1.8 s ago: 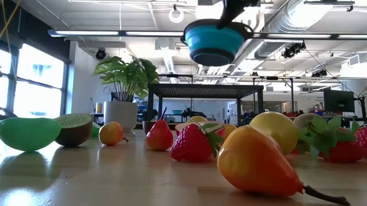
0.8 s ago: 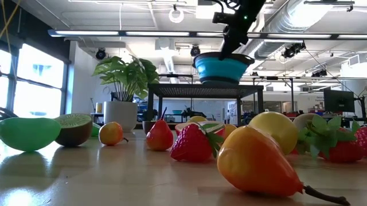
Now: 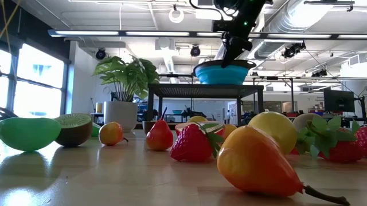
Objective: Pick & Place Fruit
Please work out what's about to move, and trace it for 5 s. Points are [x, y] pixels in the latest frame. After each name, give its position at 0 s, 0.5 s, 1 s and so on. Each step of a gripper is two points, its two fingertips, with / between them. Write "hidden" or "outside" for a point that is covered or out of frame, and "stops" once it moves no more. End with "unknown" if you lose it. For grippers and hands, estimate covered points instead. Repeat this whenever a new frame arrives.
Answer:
robot's left gripper: outside outside outside outside outside outside outside [127, 6]/[128, 5] [139, 9]/[139, 7] outside [134, 0]/outside
robot's right gripper: [224, 67]/[224, 67] [223, 67]/[222, 65] [221, 67]/[220, 64] [218, 64]/[217, 61] [216, 63]/[216, 59] [216, 48]/[215, 44] [222, 13]/[222, 12] outside outside/[274, 5] outside/[292, 13] [286, 22]/[307, 29]

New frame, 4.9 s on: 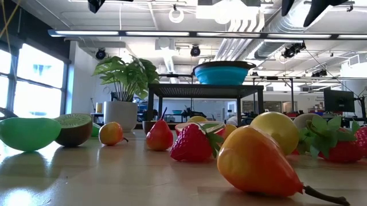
whole brown kiwi: [309, 128] [309, 128] [309, 128] [309, 128] [309, 128] [309, 128] [309, 128] [309, 128] [310, 128] [309, 125] [288, 101]
robot's left gripper: [134, 0]/outside [136, 3]/[136, 1] [121, 7]/[121, 5] outside [103, 1]/outside [103, 1]/outside [103, 1]/outside [102, 5]/[101, 2] stops
robot's right gripper: [286, 18]/[307, 26] [288, 27]/[310, 33] [279, 34]/[301, 39] [269, 58]/[301, 58] [278, 78]/[312, 75] [286, 110]/[325, 109] [293, 129]/[333, 130] [297, 135]/[328, 136] [299, 135]/[329, 136] [299, 135]/[328, 136] [276, 112]/[302, 116]

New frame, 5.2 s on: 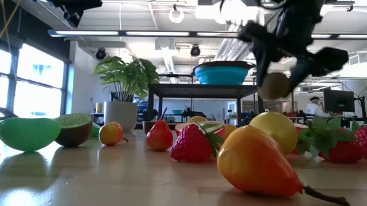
whole brown kiwi: [274, 86] [241, 39] hidden hidden hidden hidden [205, 19] [215, 42] [224, 62] [226, 71] hidden
robot's left gripper: [103, 4]/[102, 1] [103, 4]/[102, 1] [103, 5]/[103, 3] [103, 5]/[103, 3] [103, 5]/[103, 3] [105, 9]/[105, 7] [106, 13]/[106, 11] [106, 17]/[106, 16] stops
robot's right gripper: [259, 89]/[283, 98] [221, 18]/[234, 38] outside outside/[209, 2] outside outside [199, 17]/[207, 27] [206, 51]/[215, 59] [219, 61]/[227, 65] [223, 70]/[230, 71] [222, 70]/[228, 71]

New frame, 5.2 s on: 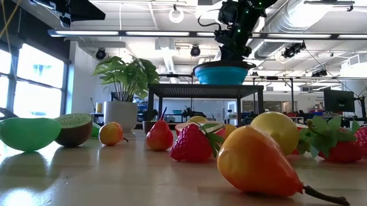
robot's right gripper: [222, 70]/[228, 71] [222, 69]/[228, 70] [216, 47]/[220, 49] [201, 26]/[203, 28] [189, 5]/[190, 8] outside outside outside outside outside [229, 16]/[229, 16]

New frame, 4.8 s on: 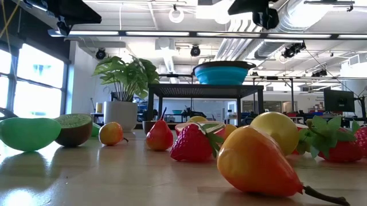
robot's left gripper: [102, 21]/[102, 19] [102, 19]/[102, 17] [106, 29]/[106, 28] [108, 44]/[108, 44] [119, 48]/[119, 47] [123, 40]/[123, 39] [119, 25]/[119, 25] [118, 17]/[118, 17] [118, 18]/[118, 18] stops
robot's right gripper: [228, 14]/[228, 15] [224, 6]/[224, 6] [222, 1]/[222, 1] outside outside outside [249, 28]/[249, 28] [287, 65]/[287, 65] [292, 84]/[292, 84] [255, 67]/[255, 67] [248, 54]/[248, 54]

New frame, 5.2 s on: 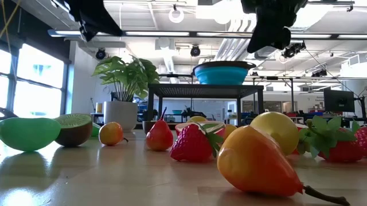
yellow lemon: [197, 126] [197, 126] [197, 126] [197, 126] [200, 126] [211, 127] [223, 128] [228, 127] [232, 127] [235, 127] [237, 128]
small orange fruit: [229, 133] [229, 133] [229, 133] [229, 133] [229, 133] [234, 133] [242, 133] hidden hidden hidden hidden
robot's left gripper: [123, 35]/[123, 35] [149, 61]/[149, 61] [146, 91]/[146, 91] [160, 113]/[160, 113] [178, 123]/[178, 123] [191, 121]/[191, 121] [218, 127]/[218, 127] [218, 123]/[218, 123] [219, 122]/[219, 122] [230, 95]/[230, 95] [231, 92]/[231, 92]
robot's right gripper: [249, 52]/[249, 52] [244, 39]/[244, 39] [224, 15]/[224, 15] [238, 25]/[238, 25] [264, 43]/[264, 44] [268, 36]/[268, 36] [268, 36]/[268, 36] [279, 39]/[279, 39] [294, 40]/[294, 40] [286, 38]/[286, 38] [282, 39]/[282, 39]

